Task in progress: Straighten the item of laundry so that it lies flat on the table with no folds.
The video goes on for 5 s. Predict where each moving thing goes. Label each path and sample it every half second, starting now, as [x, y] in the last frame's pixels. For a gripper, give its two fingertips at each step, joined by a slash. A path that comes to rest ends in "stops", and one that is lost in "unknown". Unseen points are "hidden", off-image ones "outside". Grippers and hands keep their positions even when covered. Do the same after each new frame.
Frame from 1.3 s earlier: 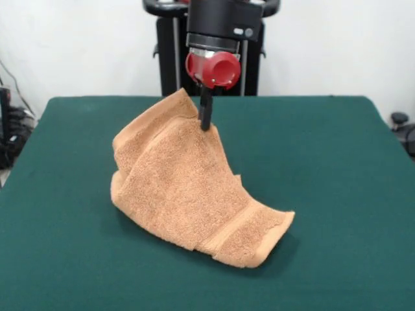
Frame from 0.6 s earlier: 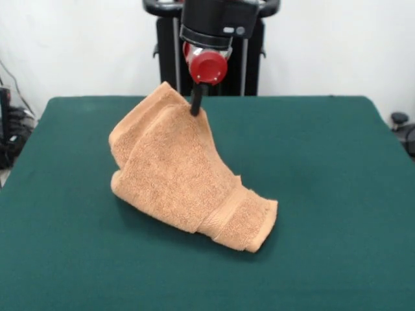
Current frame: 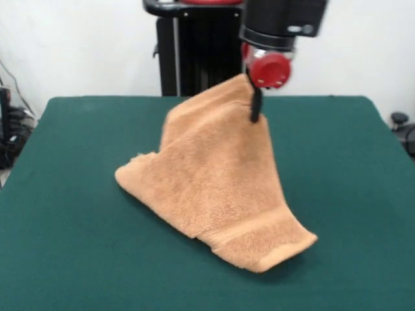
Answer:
orange towel: [215, 180] [239, 192] [247, 208] [252, 220] [260, 220] [282, 213] [316, 230] [343, 246] [329, 240] [240, 214] [136, 190]
gripper: [253, 120]/[253, 120] [294, 140]/[294, 140] [309, 173]/[309, 173] [312, 196]/[312, 196] [326, 196]/[326, 196] [383, 182]/[383, 182] outside outside [414, 202]/[414, 202] [227, 144]/[227, 144] [99, 111]/[99, 111]

